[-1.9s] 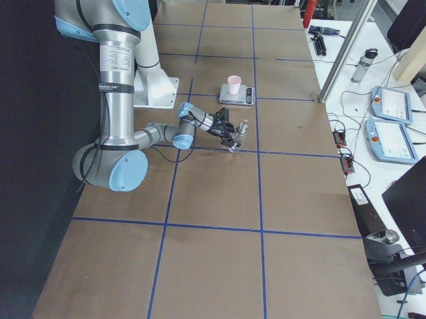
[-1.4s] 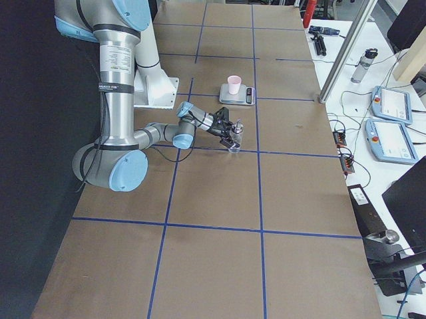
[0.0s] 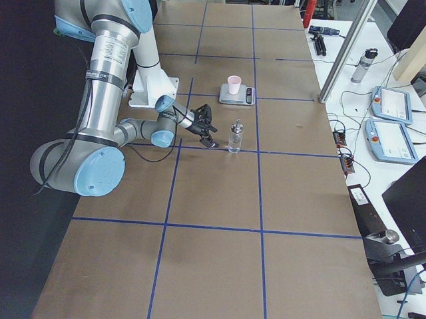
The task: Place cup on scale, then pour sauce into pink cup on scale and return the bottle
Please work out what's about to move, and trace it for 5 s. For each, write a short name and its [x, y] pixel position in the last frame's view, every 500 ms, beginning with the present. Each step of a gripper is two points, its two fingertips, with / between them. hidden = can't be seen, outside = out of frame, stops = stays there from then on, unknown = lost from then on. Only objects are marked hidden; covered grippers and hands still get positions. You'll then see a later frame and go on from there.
robot's left gripper: outside outside outside outside outside outside outside/[241, 1] outside/[237, 1] outside stops
robot's right gripper: [217, 132]/[218, 146] [209, 125]/[210, 138] [212, 128]/[214, 143] [221, 147]/[226, 165] [219, 178]/[226, 198] [212, 197]/[217, 221] [216, 200]/[221, 224] [229, 202]/[231, 226] [234, 205]/[235, 229] [235, 201]/[236, 226] [235, 201]/[236, 225]

